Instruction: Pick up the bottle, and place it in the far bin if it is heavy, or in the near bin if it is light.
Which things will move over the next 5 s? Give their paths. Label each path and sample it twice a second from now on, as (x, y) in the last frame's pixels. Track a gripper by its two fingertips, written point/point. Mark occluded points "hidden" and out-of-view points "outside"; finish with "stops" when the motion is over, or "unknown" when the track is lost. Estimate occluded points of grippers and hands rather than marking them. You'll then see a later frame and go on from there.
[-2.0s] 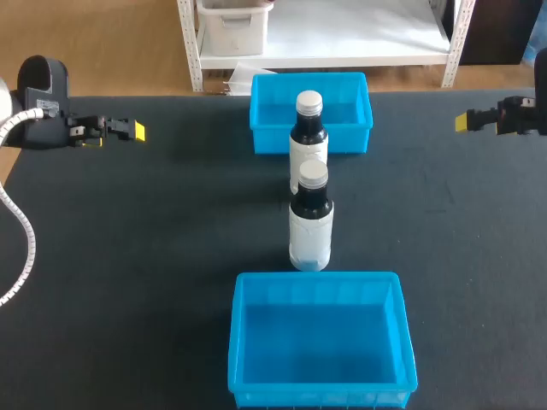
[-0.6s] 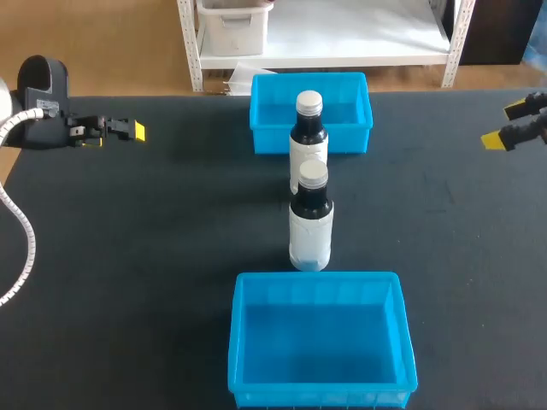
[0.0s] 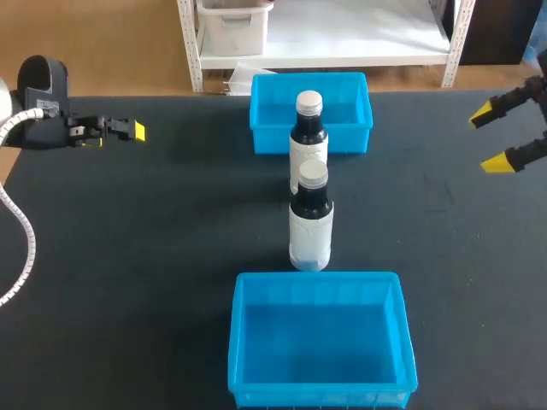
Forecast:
robot's right gripper: (483, 164)/(474, 124) (457, 182)/(440, 147) (423, 191)/(412, 152) (393, 198)/(386, 156) (357, 210)/(351, 167) (335, 210)/(330, 169) (317, 214)/(314, 172) (304, 214)/(301, 173) (302, 215)/(299, 174) (301, 209)/(299, 178) (301, 205)/(300, 184)

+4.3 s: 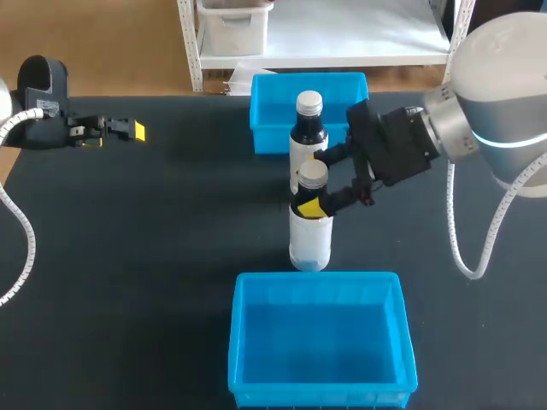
dark bottle with white label and cap: (311, 219) (311, 217) (312, 216) (312, 209) (310, 188) (310, 206) (302, 249) (292, 280) (287, 295) (284, 297) (284, 299)
robot's right gripper: (301, 210)/(299, 177) (301, 207)/(299, 182) (301, 204)/(300, 185) (301, 196)/(300, 176) (299, 166)/(297, 145) (302, 187)/(298, 164) (292, 237)/(284, 211) (285, 270)/(276, 245) (279, 285)/(268, 260) (276, 287)/(266, 264) (277, 292)/(263, 261)

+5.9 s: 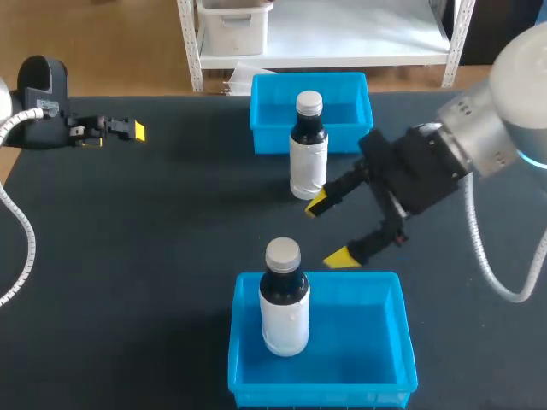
dark bottle with white label and cap: (309, 148) (309, 148) (309, 148) (309, 148) (309, 148) (309, 148) (309, 148) (309, 148) (309, 148) (310, 145) (319, 132)
robot's right gripper: (324, 263)/(308, 215) (381, 201)/(377, 158) (386, 156)/(383, 118) (357, 140)/(354, 105) (331, 135)/(327, 103) (313, 137)/(308, 106) (306, 138)/(302, 106) (302, 137)/(299, 111) (302, 134)/(300, 116) (301, 131)/(300, 117) (309, 114)/(307, 99)

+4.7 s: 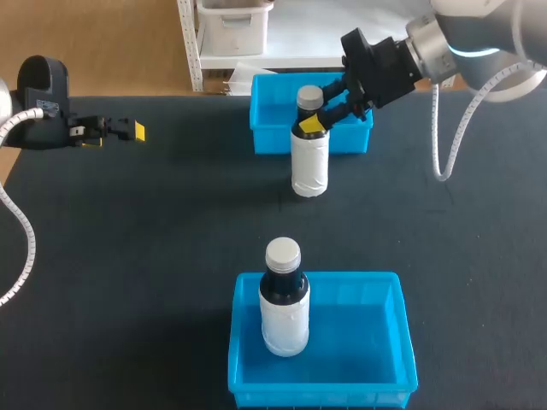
dark bottle with white label and cap: (310, 143) (325, 124) (344, 147) (363, 170) (363, 209) (363, 247) (363, 286) (355, 289) (353, 292) stops
robot's right gripper: (302, 126)/(300, 112) (318, 105)/(315, 90) (348, 101)/(343, 85) (360, 151)/(351, 131) (368, 216)/(356, 192) (364, 258)/(355, 231) (360, 272)/(350, 247) (350, 277)/(341, 253) (346, 281)/(337, 256) stops

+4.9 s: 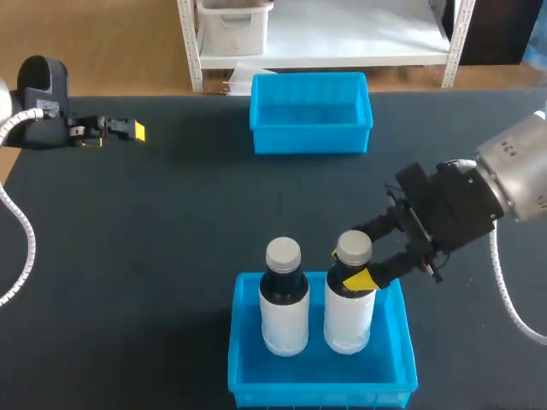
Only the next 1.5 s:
robot's right gripper: (345, 283)/(336, 259) (353, 292)/(336, 242) (395, 266)/(384, 217) (416, 220)/(412, 173)

